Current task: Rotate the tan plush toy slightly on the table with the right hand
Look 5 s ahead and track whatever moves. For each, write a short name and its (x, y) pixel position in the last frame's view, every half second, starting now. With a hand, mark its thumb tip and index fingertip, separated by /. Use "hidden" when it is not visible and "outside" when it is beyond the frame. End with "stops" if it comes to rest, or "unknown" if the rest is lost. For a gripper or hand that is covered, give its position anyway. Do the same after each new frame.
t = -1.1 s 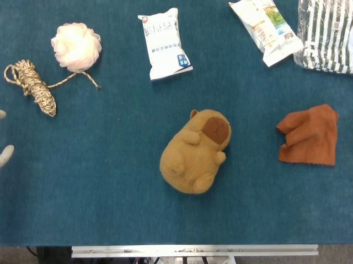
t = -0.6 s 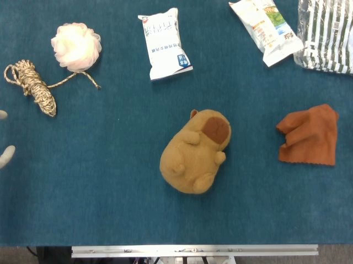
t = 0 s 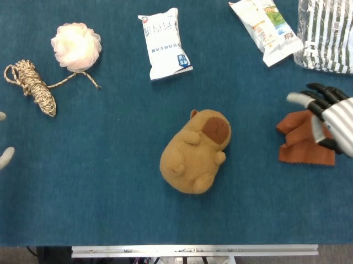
left robot hand: (12, 149)/(4, 116) (8, 151)/(1, 118) (6, 152)/(0, 119) (5, 151)/(0, 119) (2, 152)/(0, 119) stops
right robot hand: (315, 118)/(288, 98) (258, 124)/(237, 113) (239, 131)/(218, 121) (238, 141)/(213, 113) (228, 145)/(201, 111) (223, 143)/(201, 114) (223, 139)/(200, 106) (223, 137)/(201, 107) (225, 137)/(204, 109) (230, 136)/(204, 102) (287, 118)/(271, 73)

